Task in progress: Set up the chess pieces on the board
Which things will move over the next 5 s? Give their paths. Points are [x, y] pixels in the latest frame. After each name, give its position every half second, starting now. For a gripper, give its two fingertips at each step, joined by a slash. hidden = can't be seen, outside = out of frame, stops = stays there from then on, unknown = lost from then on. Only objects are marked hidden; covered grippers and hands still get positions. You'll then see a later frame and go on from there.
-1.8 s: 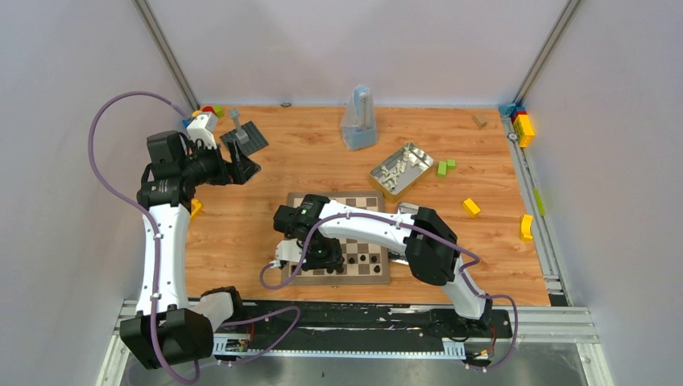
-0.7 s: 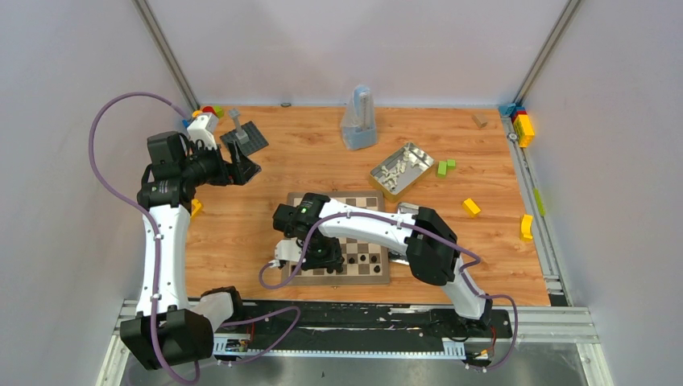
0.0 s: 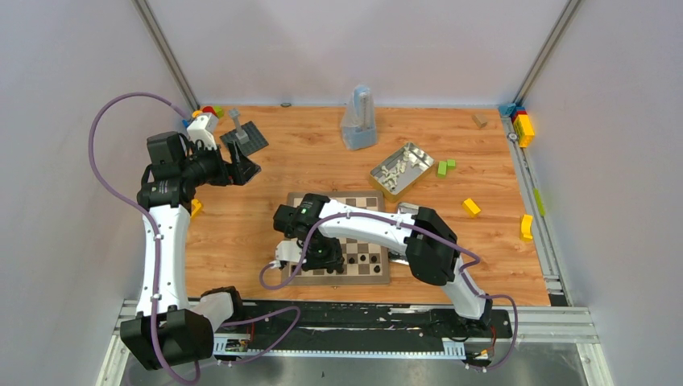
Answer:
robot's left gripper: [234, 166]/[259, 167] [234, 166]/[259, 167] [234, 166]/[258, 167] [227, 165]/[253, 166] [222, 171]/[251, 176] [230, 184]/[257, 192] stops
robot's right gripper: [341, 268]/[340, 265] [341, 270]/[340, 264] [341, 269]/[339, 260] [352, 226]/[354, 211] [389, 214]/[407, 187] [398, 243]/[409, 228] [398, 252]/[403, 245] [398, 256]/[402, 249] [397, 258]/[400, 253] stops

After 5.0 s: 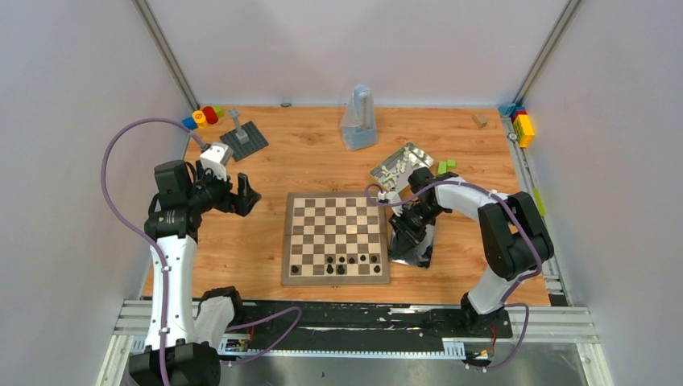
black chess piece: [395, 254] [394, 248] [376, 253] [363, 262] [356, 266] stops
robot's left gripper: [233, 185]/[259, 195] [231, 185]/[258, 194] [217, 182]/[247, 187] stops
robot's right gripper: [398, 254]/[399, 253] [404, 243]/[405, 241] [382, 253]/[382, 251] [368, 259]/[367, 257] [361, 263]/[360, 261] stops

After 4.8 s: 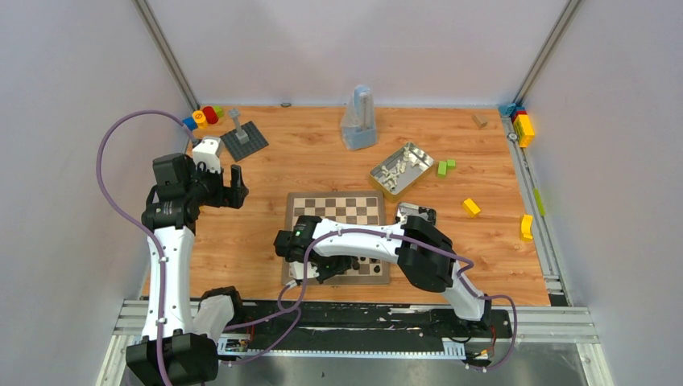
robot's right gripper: [358, 264]/[357, 261] [357, 265]/[356, 264] [354, 266]/[354, 265] [354, 267]/[353, 266] [353, 268]/[352, 265] [353, 268]/[352, 265] [355, 267]/[354, 264] [344, 269]/[342, 261] [375, 233]/[377, 224] [416, 247]/[421, 241] [415, 222]/[421, 218]

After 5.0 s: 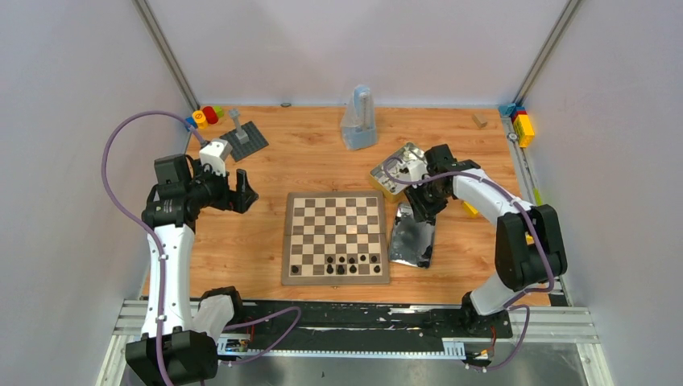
black pawn: [431, 221] [431, 221] [431, 221] [430, 219] [411, 216] [386, 212] [345, 234] [331, 237] stops
robot's left gripper: [230, 187]/[256, 195] [230, 187]/[256, 195] [230, 187]/[256, 194] [230, 187]/[256, 194] [230, 187]/[257, 194] [231, 183]/[257, 191] [234, 176]/[260, 186] [235, 174]/[261, 186] [235, 174]/[261, 186] [237, 177]/[262, 189] [278, 186]/[297, 205]
robot's right gripper: [415, 221]/[422, 217] [422, 221]/[428, 216] [425, 220]/[430, 215] [427, 218]/[428, 216] [422, 214]/[423, 213] [382, 210]/[383, 208] [341, 232]/[341, 231] [327, 236]/[327, 234] [327, 238]/[328, 234] [329, 236]/[330, 231] [358, 190]/[361, 183]

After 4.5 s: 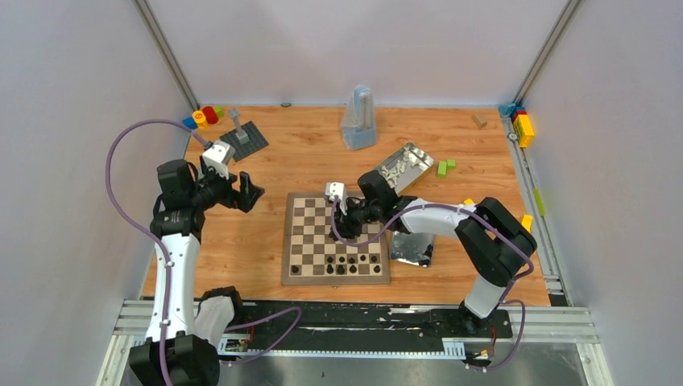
black pawn: [333, 237] [334, 237] [334, 237] [335, 237] [335, 237] [328, 239] [315, 244] [310, 251] [314, 254] stops
robot's left gripper: [238, 177]/[263, 189] [283, 187]/[301, 206] [332, 212]/[340, 232] [336, 231]/[340, 243] [338, 236]/[340, 242] [339, 237]/[339, 238] [330, 240]/[330, 240] [321, 254]/[321, 254] [323, 256]/[323, 256] stops
robot's right gripper: [329, 234]/[330, 229] [364, 186]/[368, 178] [394, 187]/[399, 181] [394, 190]/[399, 185] stops

